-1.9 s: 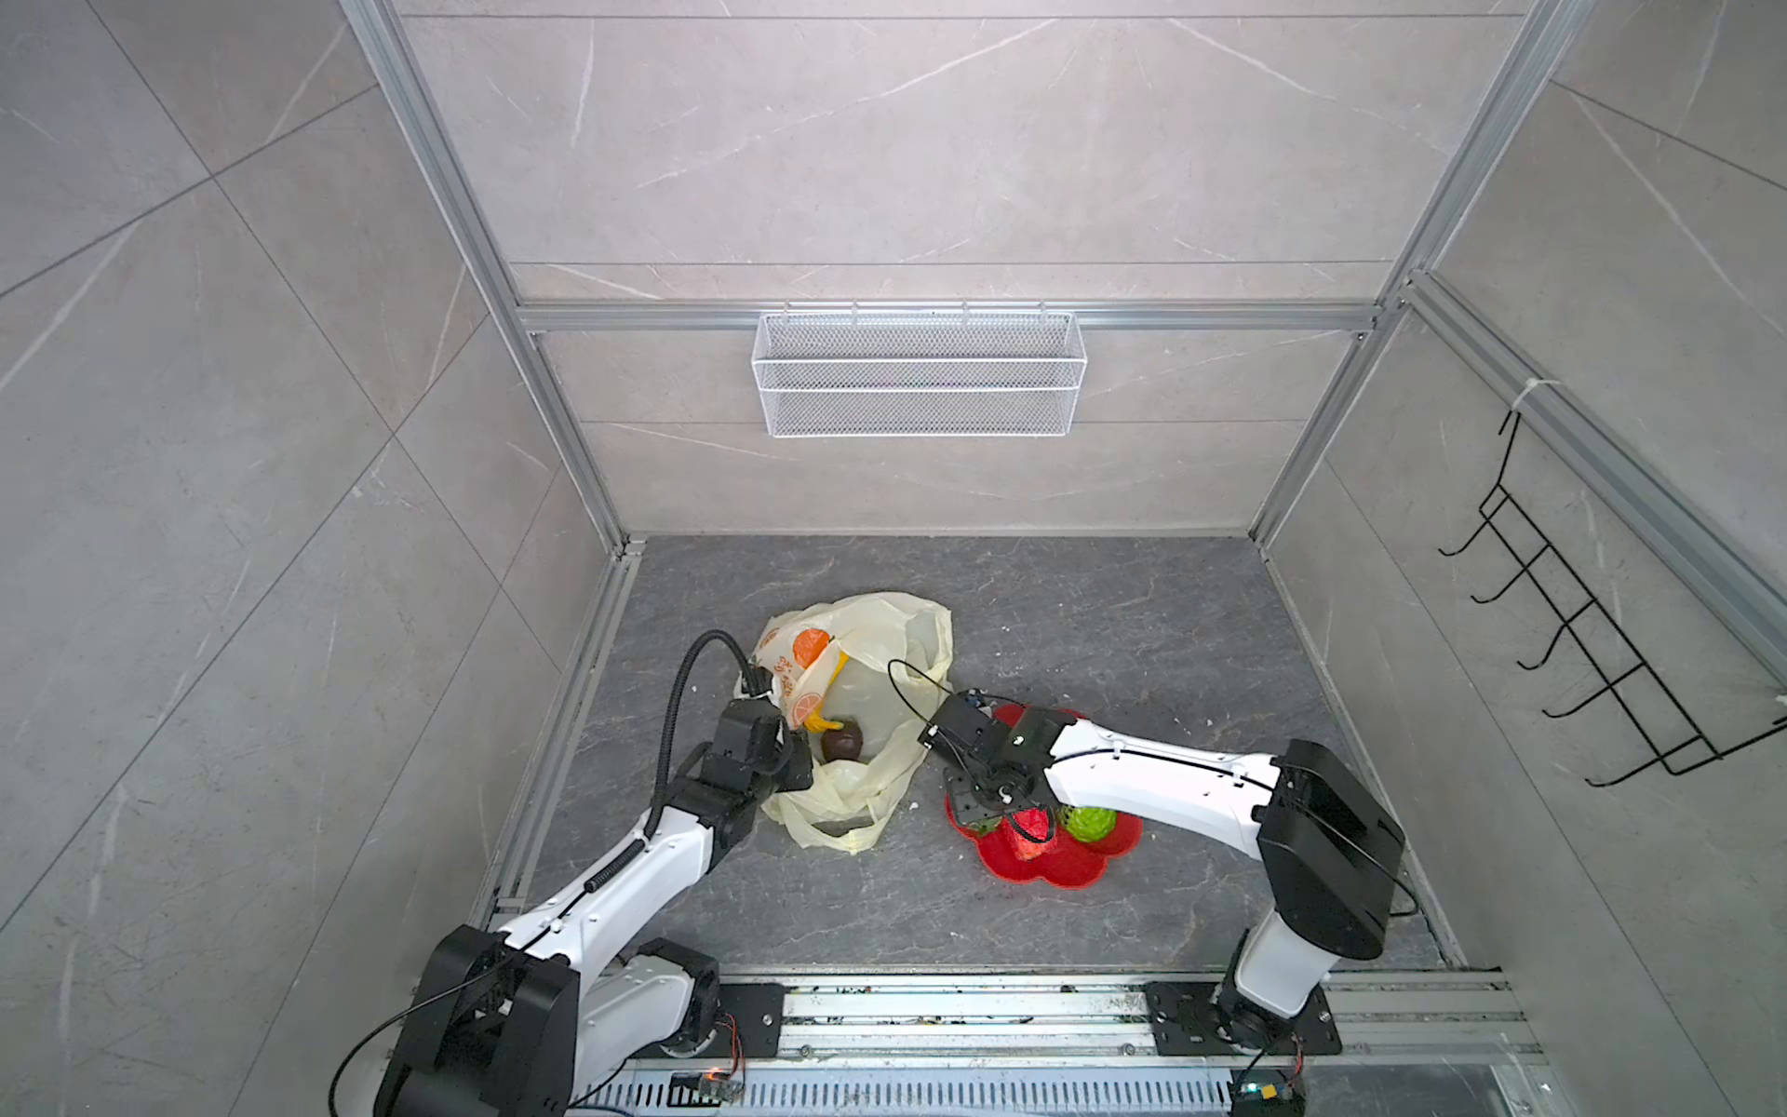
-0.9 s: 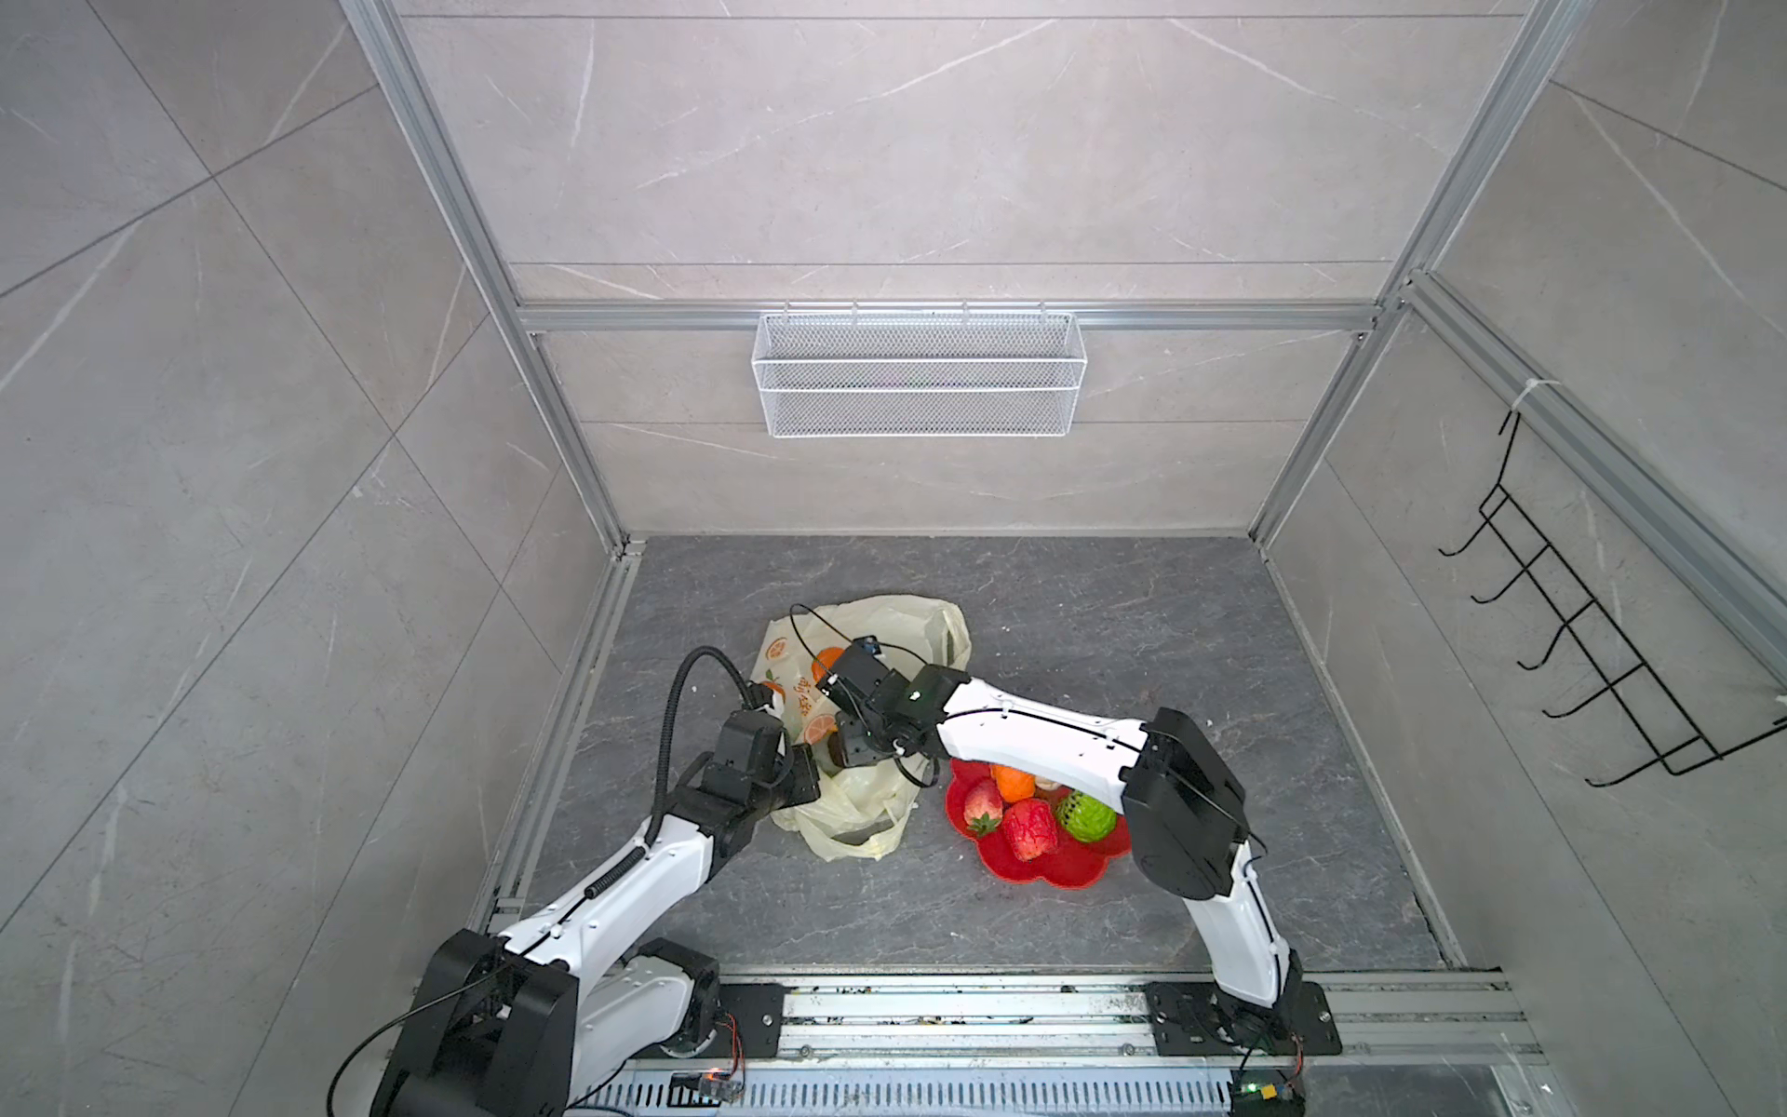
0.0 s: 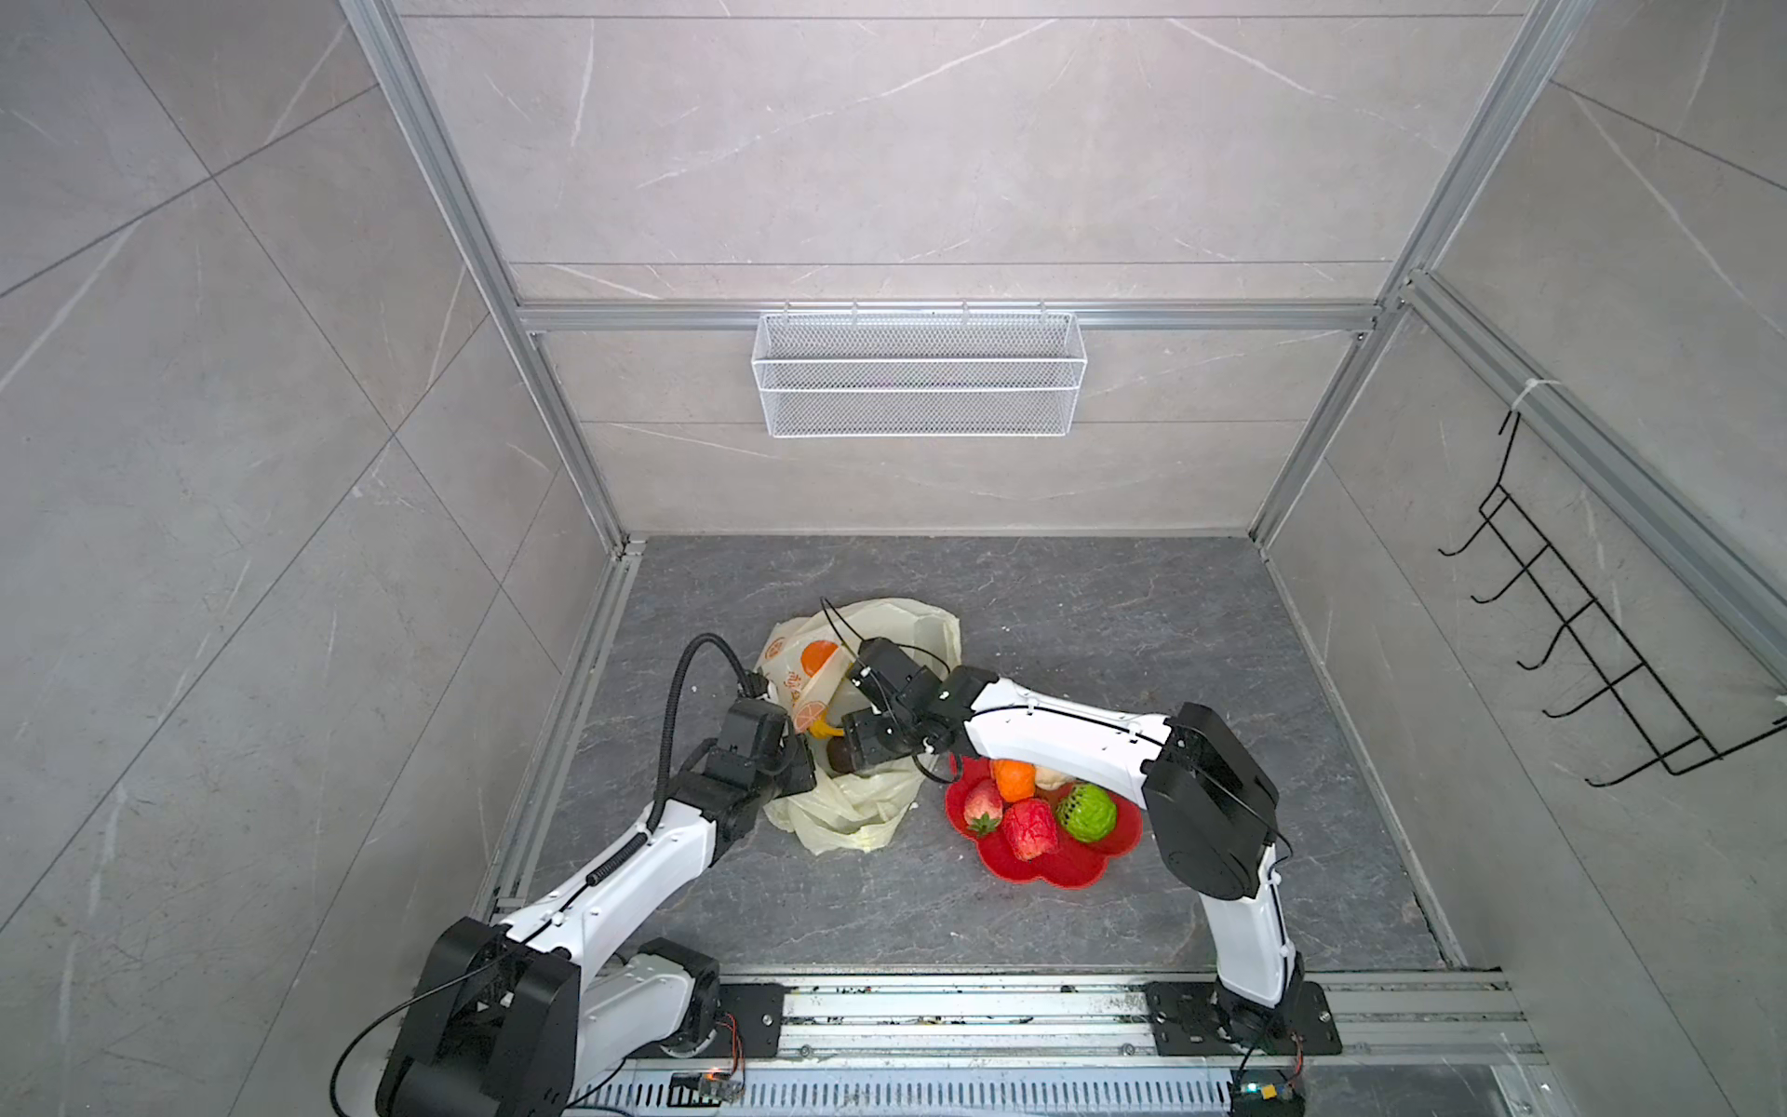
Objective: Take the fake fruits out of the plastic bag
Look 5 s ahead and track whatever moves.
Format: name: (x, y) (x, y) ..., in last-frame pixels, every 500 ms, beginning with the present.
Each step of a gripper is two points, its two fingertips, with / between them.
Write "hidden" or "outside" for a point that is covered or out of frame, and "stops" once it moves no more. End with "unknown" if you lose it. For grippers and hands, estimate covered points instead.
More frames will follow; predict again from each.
dark purple mangosteen: (843, 751) (843, 748) (846, 748) hidden hidden hidden hidden hidden hidden (1106, 768) hidden
right gripper: (835, 740)/(852, 771) (826, 734)/(840, 771) (835, 732)/(849, 768) (857, 723)/(870, 756) (879, 713)/(891, 744) (988, 731)/(1006, 757) (1055, 747)/(1081, 769) (1059, 756)/(1094, 777) (1062, 764)/(1104, 783) (1033, 743)/(1078, 762) (861, 728)/(881, 753)

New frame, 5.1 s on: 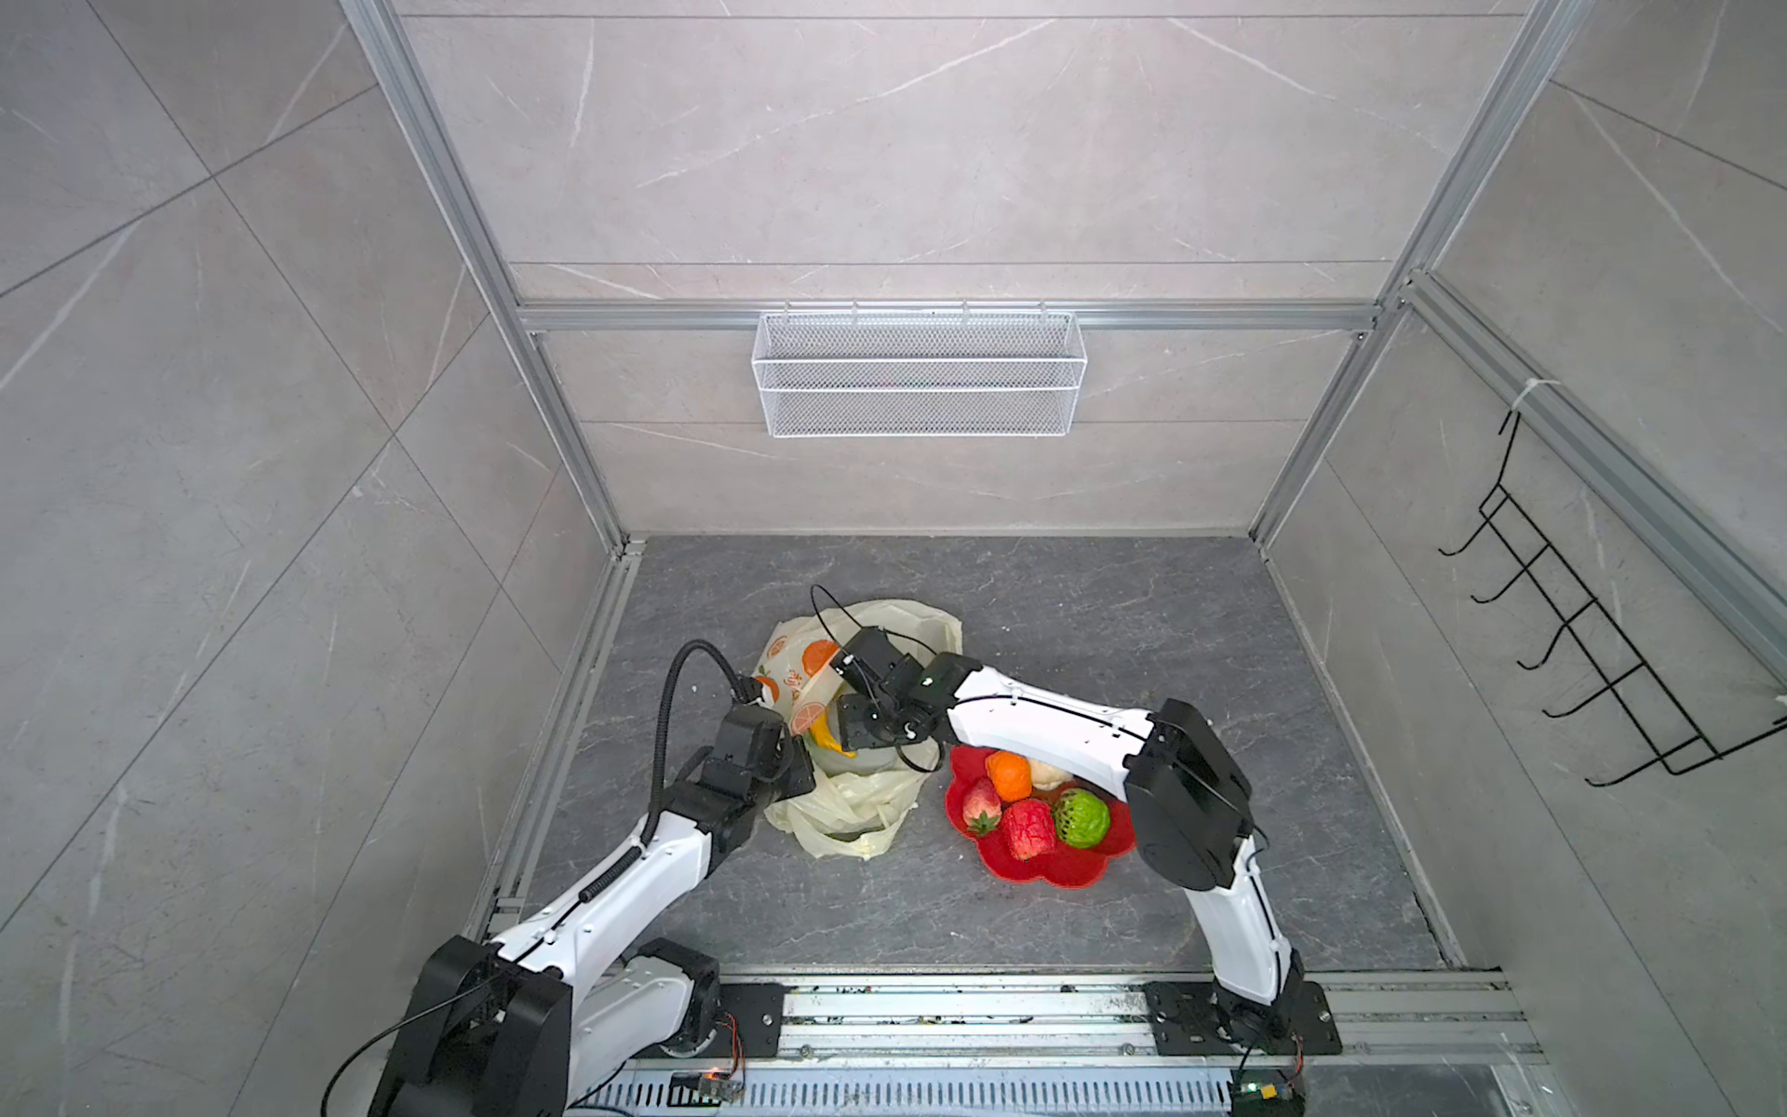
yellow banana: (824, 729) (826, 734) (824, 732) (851, 732) (863, 747) (887, 764) (948, 819) (994, 824) (989, 800) (980, 791) (969, 784)
right gripper: (838, 726)/(854, 751) (804, 718)/(824, 740) (796, 712)/(818, 729) (820, 724)/(837, 730) (830, 740)/(847, 746) (843, 753)/(860, 758) (899, 809)/(916, 813) (960, 802)/(976, 809) (974, 783)/(991, 782) stops

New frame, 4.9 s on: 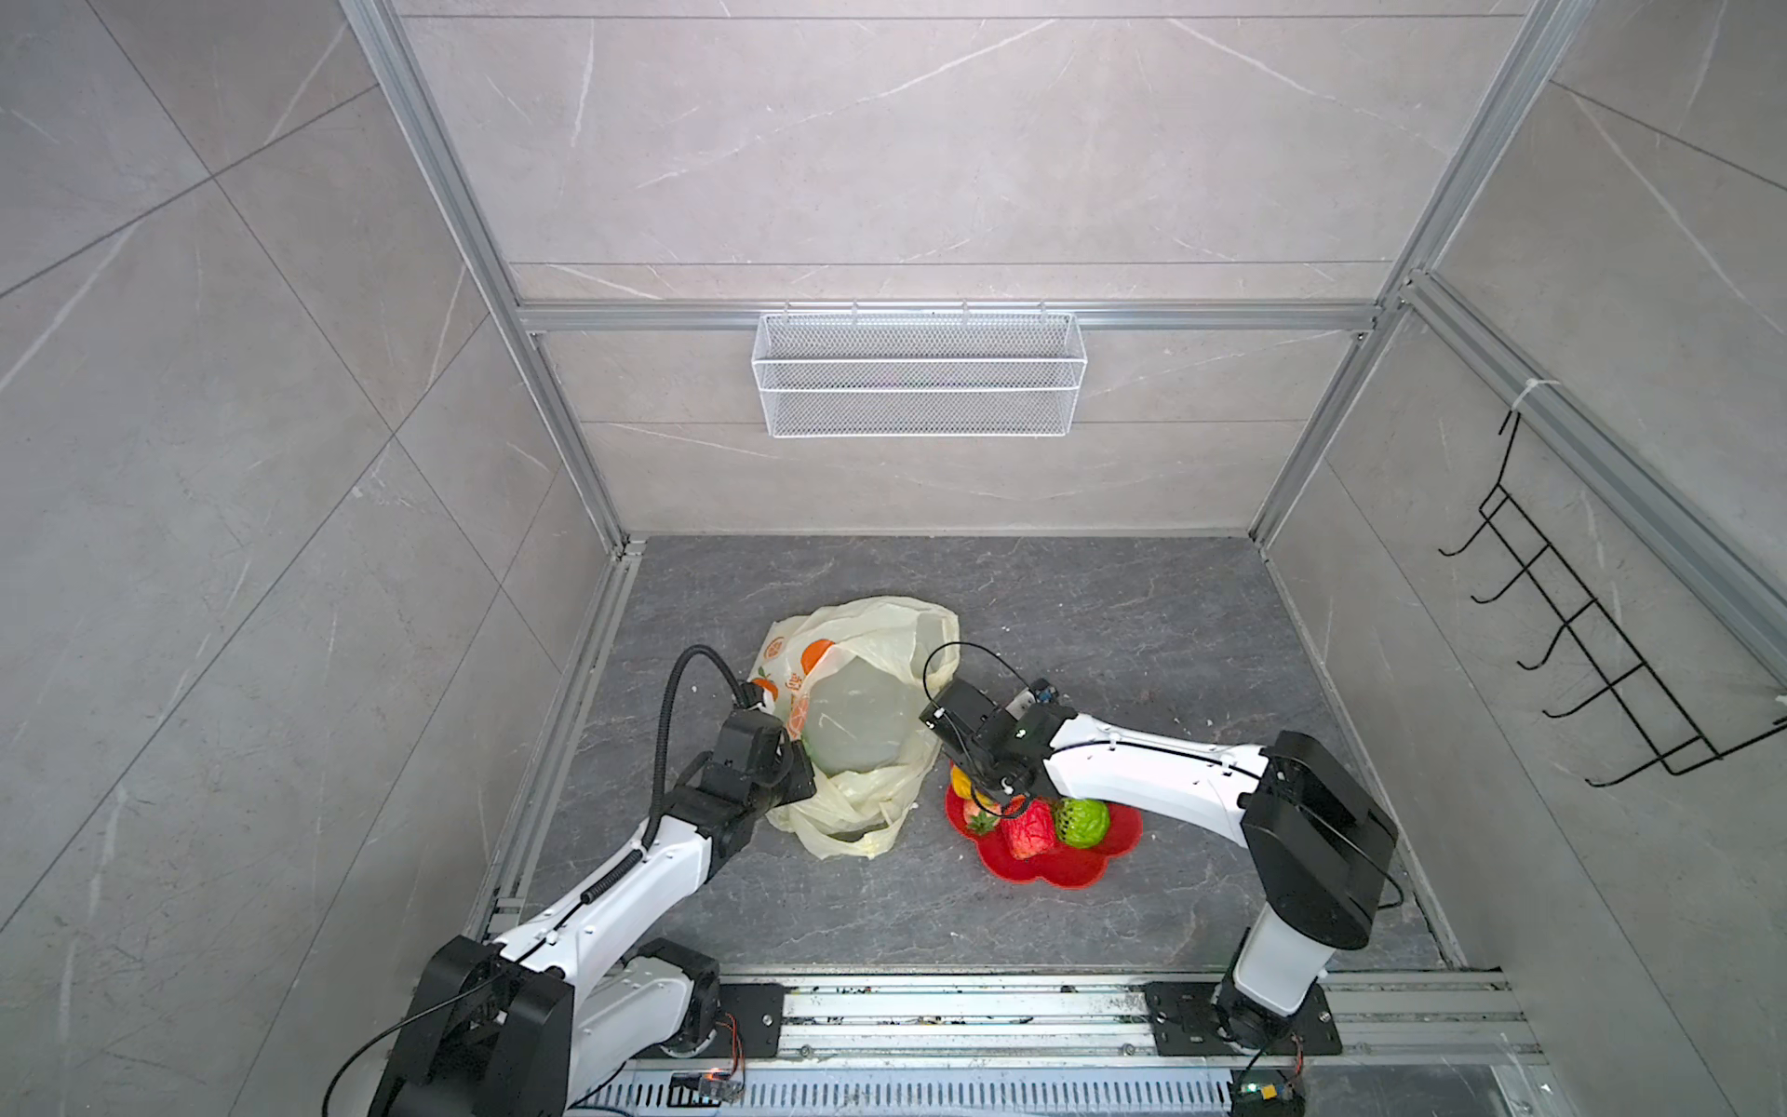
yellow banana: (969, 785) (972, 779) (1003, 742) stops
green grape bunch: (796, 751) (796, 751) (797, 756) (802, 769) (806, 786) (798, 788) (790, 781) (784, 764) (783, 727) (810, 709) (809, 730)
left gripper: (804, 768)/(796, 762) (804, 768)/(796, 762) (802, 776)/(794, 770) (791, 802)/(783, 794) (785, 815)/(777, 806) (784, 814)/(776, 806) (776, 817)/(767, 809) (768, 799)/(760, 790) (770, 751)/(762, 741) (792, 698)/(784, 687) (780, 774)/(772, 765)
right gripper: (966, 774)/(986, 774) (969, 765)/(991, 774) (934, 761)/(959, 776) (828, 775)/(840, 806) (819, 815)/(837, 849) (803, 814)/(824, 848) (802, 791)/(817, 824) (801, 771)/(814, 805) (807, 744)/(819, 780) (825, 731)/(833, 767) (823, 722)/(830, 755)

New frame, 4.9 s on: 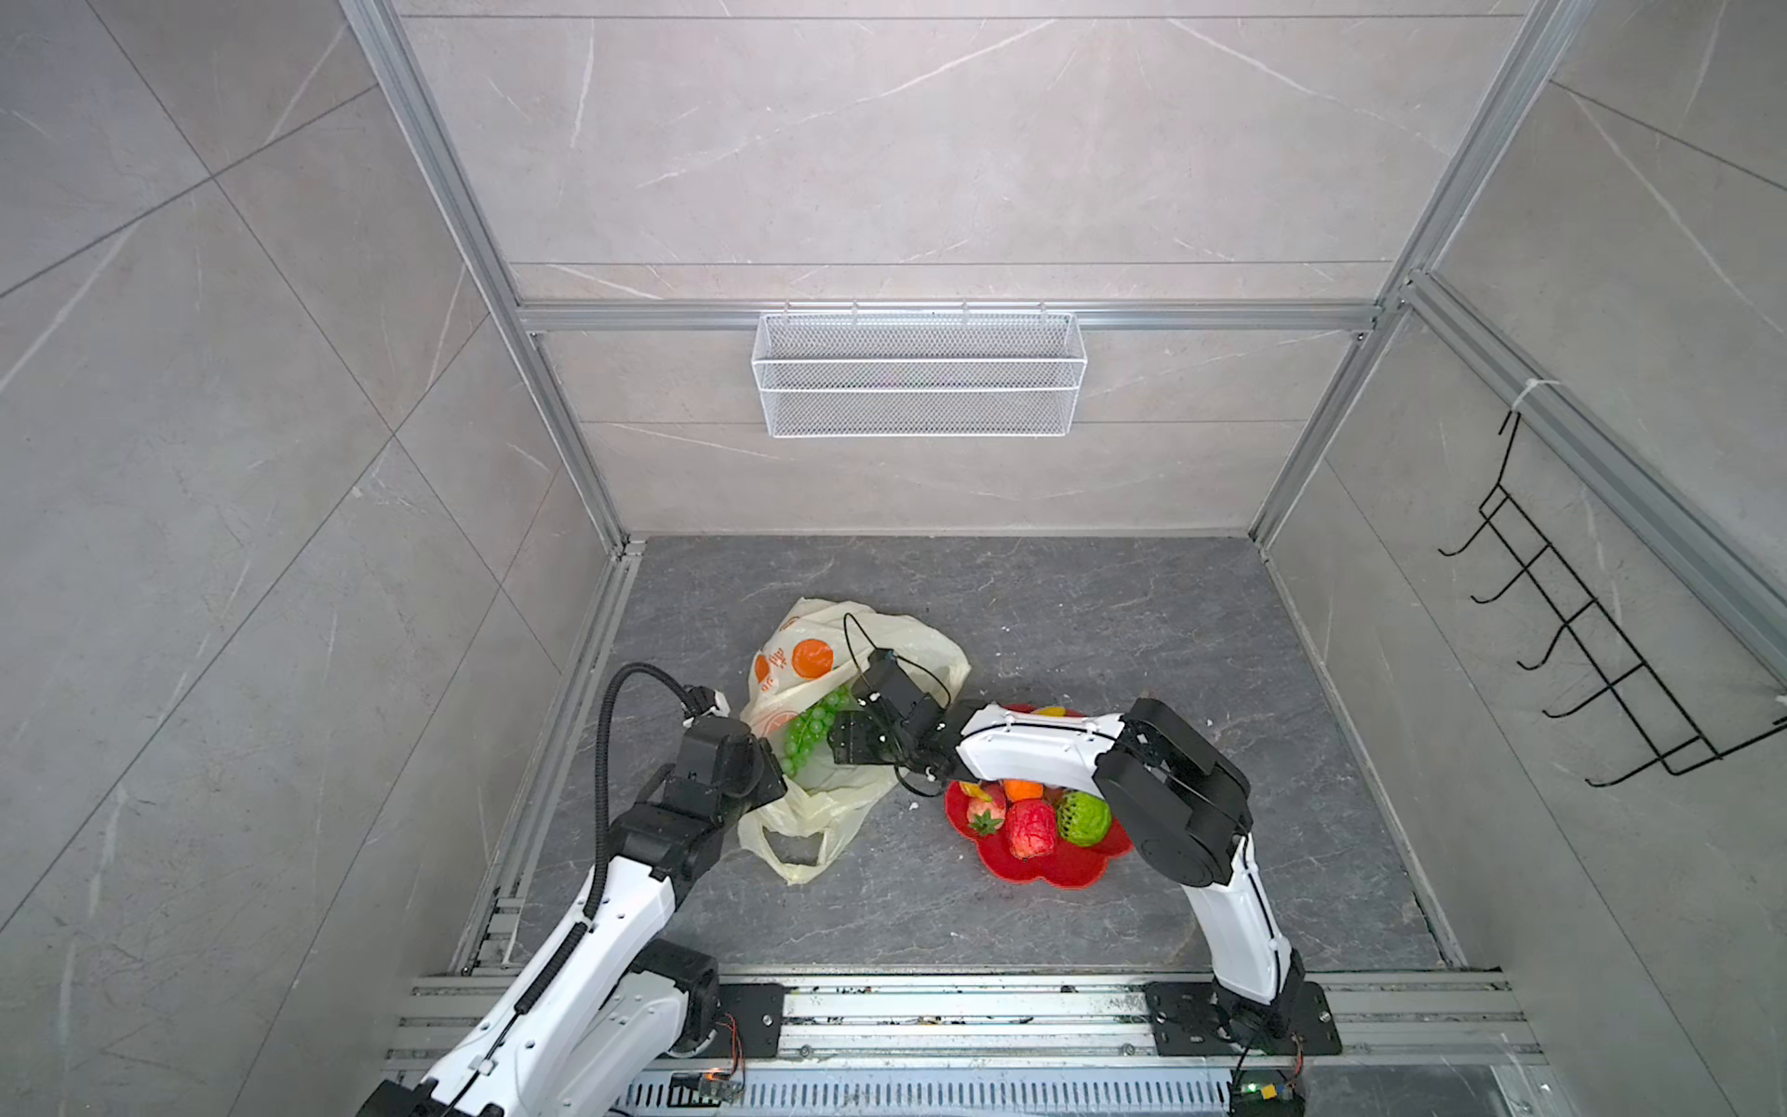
right gripper: (829, 729)/(838, 762) (796, 693)/(801, 723) (796, 698)/(801, 726) (790, 702)/(797, 730) (807, 694)/(816, 720) (840, 679)/(849, 701) (843, 681)/(852, 701) (849, 690)/(857, 709) (839, 689)/(847, 707) stops

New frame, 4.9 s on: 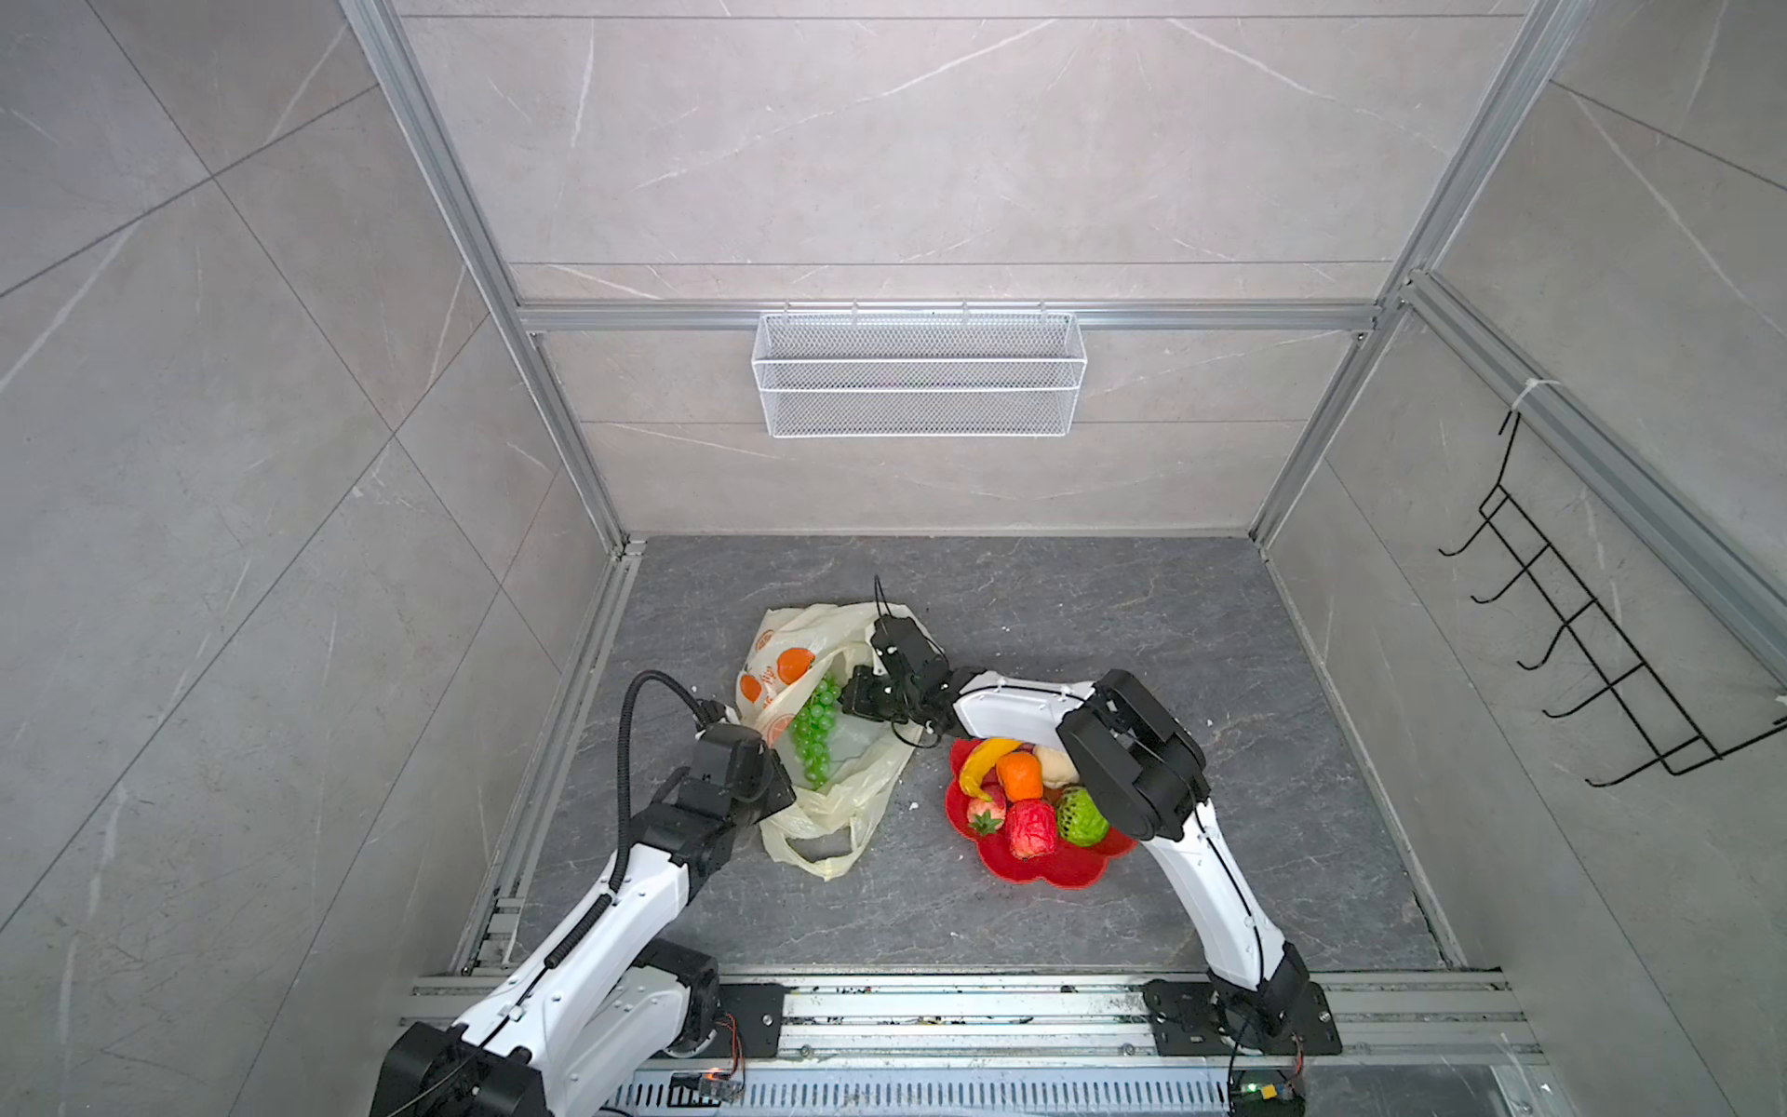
pale yellow plastic bag: (826, 732) (828, 724) (829, 712) (826, 705) stops
green grape bunch: (815, 729) (806, 723) (815, 718) (857, 693) (903, 673) (993, 751) (1022, 806) (1017, 822) (1031, 836) (1045, 850) (1054, 857)
left gripper: (790, 782)/(782, 774) (778, 751)/(769, 743) stops
right gripper: (838, 690)/(843, 707) (821, 688)/(827, 703) (813, 676)/(821, 690) (860, 650)/(867, 664) (913, 628)/(919, 642) (1005, 704)/(1011, 718) (1029, 761)/(1037, 772) (1045, 788)/(1053, 799) (1054, 789)/(1063, 800) (1064, 790)/(1072, 801) (1064, 776)/(1087, 806)

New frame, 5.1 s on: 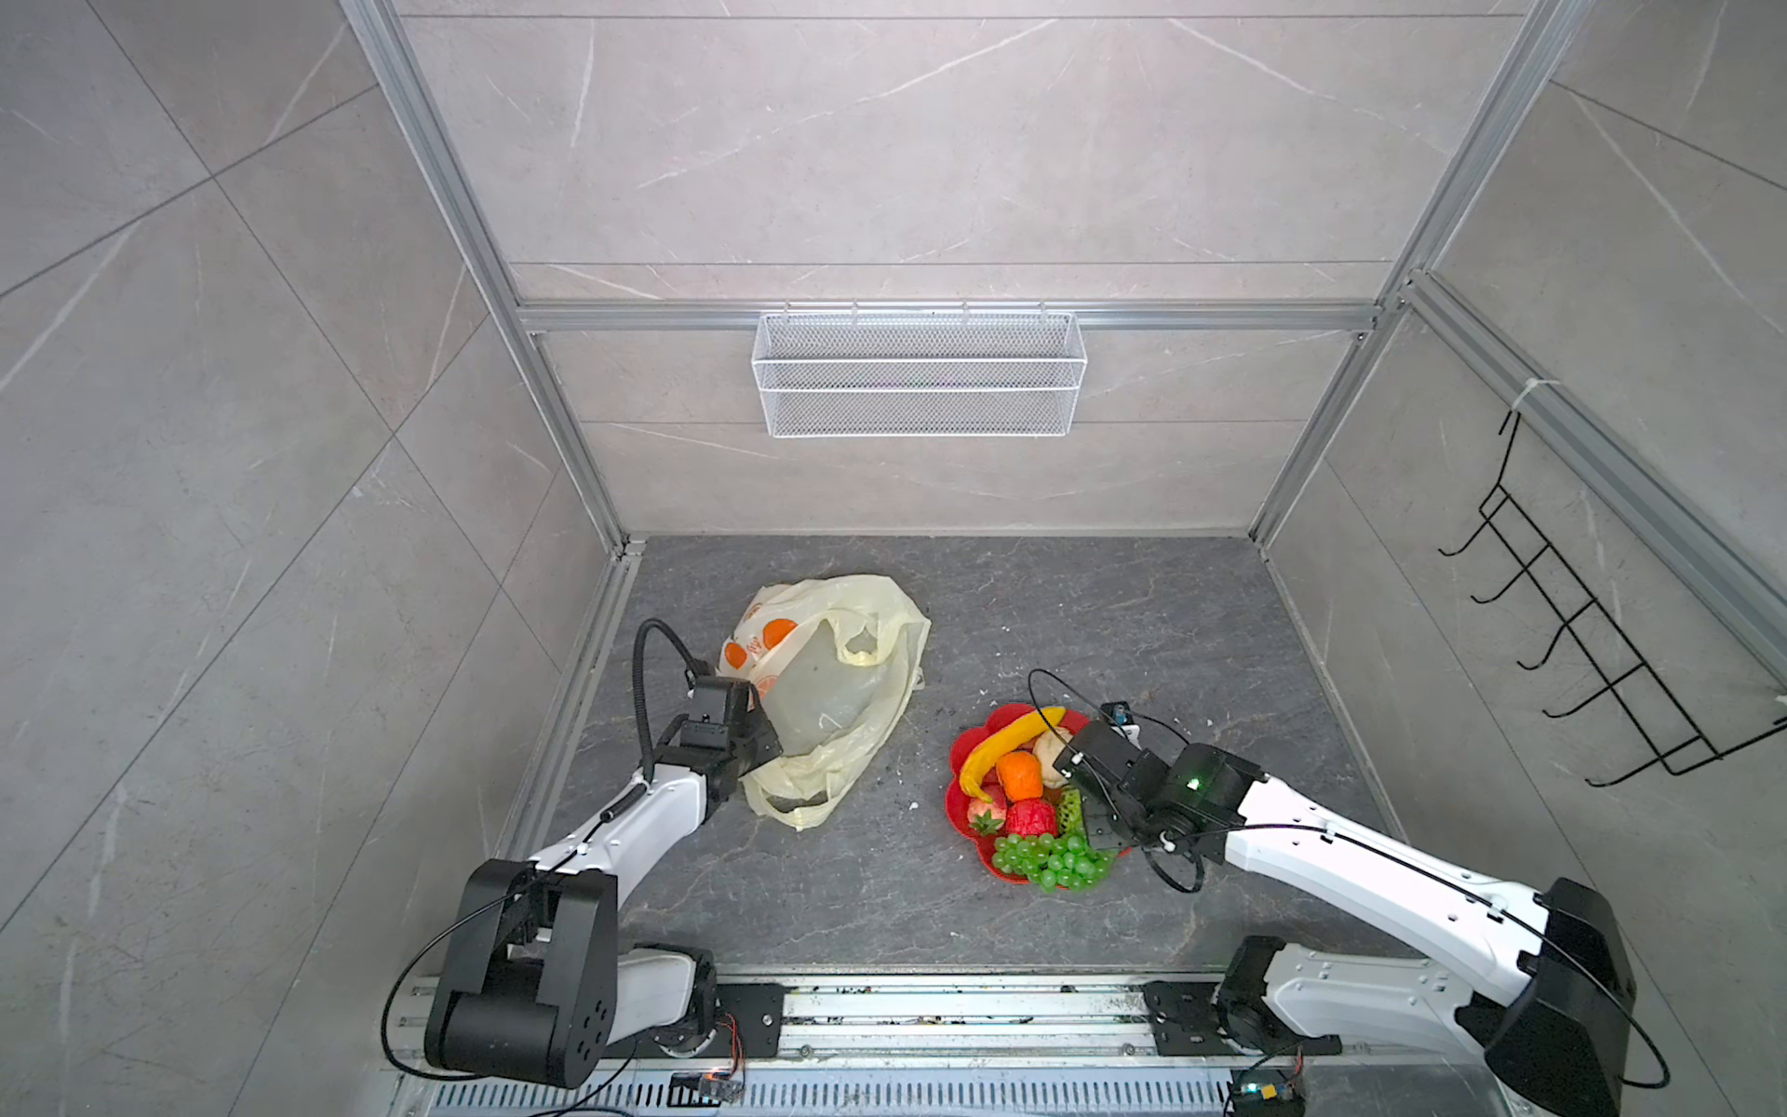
pale yellow plastic bag: (826, 695) (826, 693) (854, 667) (949, 619) (1006, 588) stops
dark purple mangosteen: hidden hidden hidden hidden (1103, 771) (1103, 771) (1103, 771) (1111, 773) (1070, 758) (1019, 748) (1017, 748)
yellow banana: (1008, 743) (1008, 743) (1008, 743) (1008, 743) (1008, 743) (1008, 743) (1008, 743) (1021, 740) (981, 730) (930, 723) (928, 725)
green grape bunch: (1055, 857) (1058, 857) (1061, 857) (1061, 857) (1061, 857) (1061, 857) (1061, 857) (1058, 863) (1024, 844) (980, 832) (978, 832)
red flower-shaped bowl: (1044, 796) (1044, 796) (1044, 796) (1044, 796) (1044, 796) (1044, 796) (1044, 796) (1050, 796) (1010, 783) (963, 774) (961, 774)
red strawberry with green leaves: (986, 813) (986, 813) (986, 813) (986, 813) (986, 813) (986, 813) (986, 813) (991, 807) (952, 800) (907, 793) (907, 795)
red apple: (1030, 824) (1030, 824) (1030, 824) (1030, 824) (1030, 824) (1030, 824) (1030, 824) (1033, 824) (999, 811) (952, 801) (950, 801)
orange fruit: (1019, 776) (1019, 776) (1019, 776) (1019, 776) (1019, 776) (1019, 776) (1019, 776) (1027, 776) (987, 763) (938, 754) (936, 754)
bumpy green fruit: (1081, 815) (1081, 815) (1081, 813) (1081, 813) (1081, 813) (1081, 813) (1081, 813) (1083, 815) (1048, 799) (1000, 787) (1000, 787)
beige pear: (1055, 757) (1055, 757) (1055, 757) (1055, 757) (1055, 757) (1055, 757) (1055, 757) (1066, 759) (1026, 747) (974, 737) (972, 737)
left gripper: (776, 740)/(768, 732) (779, 737)/(771, 729) (801, 701)/(793, 693) (876, 614)/(872, 604) (929, 600)/(922, 584) (931, 764)/(932, 720) (966, 818)/(969, 779) (982, 803)/(979, 787) (936, 796)/(934, 779) (885, 799)/(885, 765) (833, 767)/(827, 729)
right gripper: (1064, 774)/(1089, 807) (1061, 774)/(1089, 810) (1078, 774)/(1097, 824) (1118, 786)/(1129, 831) (1138, 792)/(1143, 835) (1124, 795)/(1132, 837) (1109, 798)/(1120, 838) (1106, 799)/(1117, 838) (1107, 797)/(1118, 836) (1100, 787)/(1108, 829) (1114, 714)/(1111, 762)

